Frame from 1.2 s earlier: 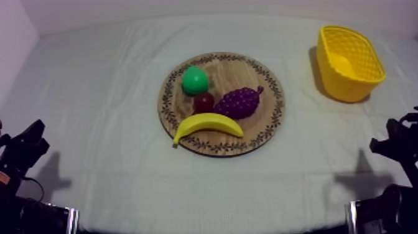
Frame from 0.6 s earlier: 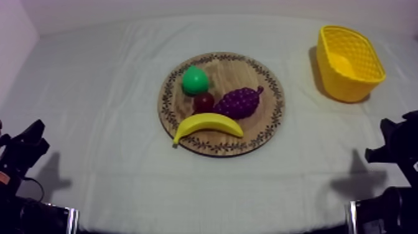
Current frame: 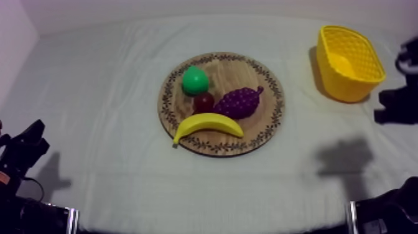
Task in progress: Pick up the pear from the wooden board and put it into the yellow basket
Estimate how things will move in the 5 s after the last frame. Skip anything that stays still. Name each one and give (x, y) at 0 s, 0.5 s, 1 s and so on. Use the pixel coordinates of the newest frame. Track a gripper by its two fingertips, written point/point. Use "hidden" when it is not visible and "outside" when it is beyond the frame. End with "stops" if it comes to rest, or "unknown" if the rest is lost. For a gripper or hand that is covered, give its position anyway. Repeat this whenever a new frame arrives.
green toy pear: (195, 81) (195, 81) (195, 81) (195, 81) (195, 81) (196, 81) (203, 68) (239, 28) (303, 30) (366, 33) (359, 42)
robot's right gripper: (382, 93)/(382, 92) (297, 64)/(297, 64) (207, 36)/(212, 34) (181, 45)/(215, 35) (176, 61)/(213, 48) (175, 88)/(206, 74) (180, 78)/(204, 67) (223, 15)/(251, 8) outside (354, 27)/(375, 30) (337, 44)/(369, 46)

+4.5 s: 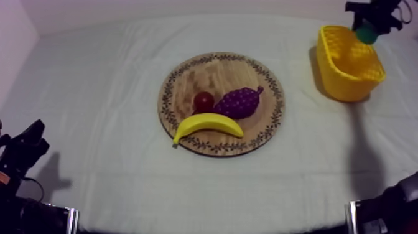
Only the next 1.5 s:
green toy pear: (366, 33) (359, 42) (351, 52) (346, 60)
robot's right gripper: (354, 27)/(375, 30) (337, 44)/(369, 46) (358, 7)/(382, 13) (377, 20)/(381, 21)

